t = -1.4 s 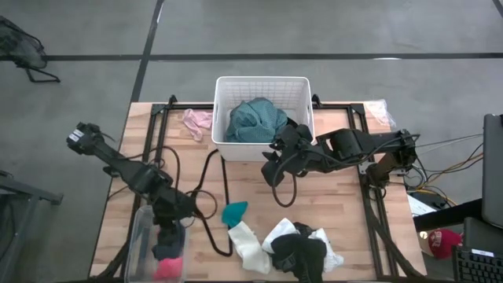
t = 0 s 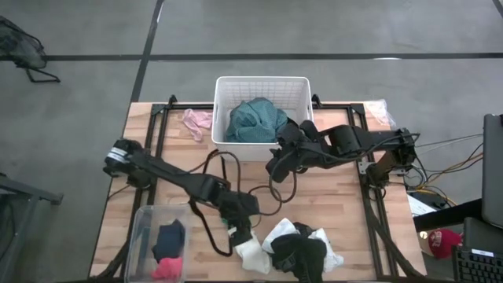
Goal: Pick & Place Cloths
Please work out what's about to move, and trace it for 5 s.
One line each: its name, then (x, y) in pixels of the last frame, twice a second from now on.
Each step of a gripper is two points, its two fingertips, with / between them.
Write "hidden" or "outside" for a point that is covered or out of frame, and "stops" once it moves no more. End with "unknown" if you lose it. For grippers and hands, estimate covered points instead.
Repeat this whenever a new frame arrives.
white sock: (250, 248) (250, 247) (251, 247) (251, 247) (238, 242) (225, 237) (163, 246) (163, 248) (165, 247) stops
teal sock: (233, 214) (234, 211) (234, 208) (235, 204) stops
robot's left gripper: (249, 226)/(251, 239) (243, 235)/(246, 248) (243, 232)/(246, 244) (243, 228)/(243, 228) (240, 222)/(240, 222) (222, 223)/(222, 223) (159, 234)/(159, 234) (153, 234)/(153, 235) (159, 226)/(160, 235) (210, 186)/(214, 196) (229, 187)/(236, 195)
robot's right gripper: (271, 150)/(277, 143) (279, 151)/(286, 141) (278, 152)/(288, 140) (279, 152)/(287, 141) (279, 152)/(287, 143) (279, 151)/(287, 141) (279, 150)/(287, 141) (279, 148)/(286, 141) (278, 148)/(286, 142) stops

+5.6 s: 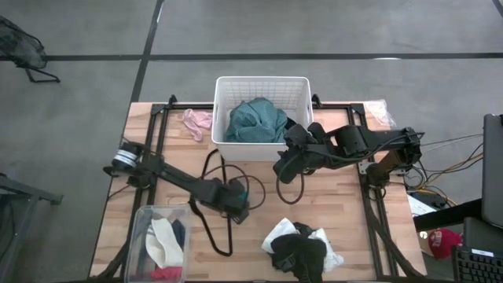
teal sock: (234, 203) hidden (231, 223) (199, 232) (162, 237) (155, 239) (164, 237) stops
robot's left gripper: (231, 197)/(238, 205) (235, 202)/(239, 207) (237, 210)/(237, 211) (206, 233)/(206, 234) (145, 238)/(145, 239) (152, 238)/(153, 240) (152, 235)/(158, 244) (188, 200)/(195, 205) (191, 134)/(200, 130) (170, 98)/(180, 93) (177, 101)/(187, 95)
robot's right gripper: (279, 152)/(286, 145) (279, 152)/(285, 146) (280, 151)/(284, 146) (279, 151)/(285, 145) (277, 153)/(284, 145) (273, 152)/(278, 146) (272, 152)/(277, 148) (275, 166)/(276, 163) (286, 168)/(286, 168) (288, 166)/(288, 166) (290, 154)/(290, 154)

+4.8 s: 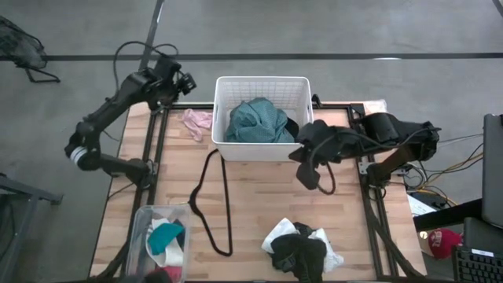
robot's left gripper: (176, 94)/(185, 88) (181, 108)/(190, 103) (182, 116)/(191, 113) (185, 116)/(194, 115) (188, 129)/(198, 131) (197, 136)/(206, 132) (196, 131)/(203, 125) (197, 135)/(202, 127) (201, 130)/(204, 121) (196, 140)/(201, 132) (195, 140)/(199, 132)

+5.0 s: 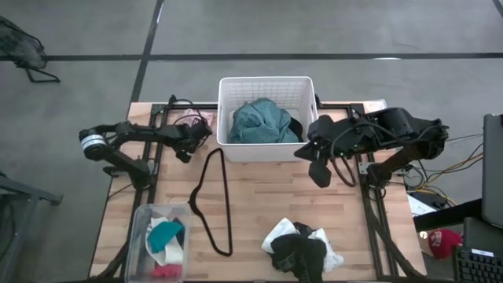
light pink sock: (197, 123) (198, 122) (199, 122) (201, 123) (206, 136) (210, 150) (200, 171) (177, 205) (154, 239) (163, 241) (168, 241)
robot's left gripper: (195, 140)/(199, 132) (194, 138)/(198, 130) (197, 132)/(197, 132) (205, 137)/(205, 137) (209, 139)/(210, 139) (204, 138)/(204, 138) (191, 156)/(191, 156) (161, 206)/(161, 206) (128, 236)/(128, 236) (150, 240)/(151, 240) (182, 202)/(187, 206)
robot's right gripper: (295, 155)/(295, 155) (293, 156)/(293, 156) (293, 154)/(293, 154) (291, 154)/(291, 154) (291, 154)/(291, 154) (291, 154)/(291, 154) (290, 154)/(290, 154) (289, 153)/(289, 153) (284, 151)/(284, 151) (283, 146)/(283, 146) (283, 136)/(283, 136)

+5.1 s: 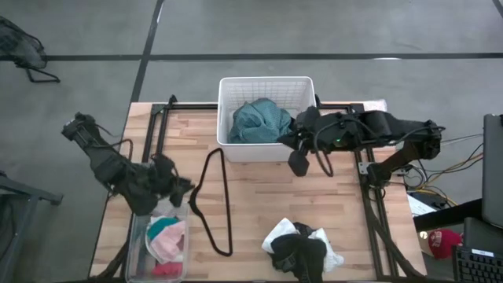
robot's left gripper: (190, 185)/(194, 189) (216, 157)/(217, 157) (195, 148)/(195, 149) (195, 149)/(195, 151) (190, 149)/(190, 150) (187, 147)/(187, 148) (189, 147)/(190, 148) (193, 152)/(194, 153) stops
robot's right gripper: (279, 138)/(279, 138) (258, 146)/(258, 146) (294, 131)/(294, 131) (306, 145)/(306, 145) (312, 161)/(312, 161) (313, 166)/(313, 166) stops

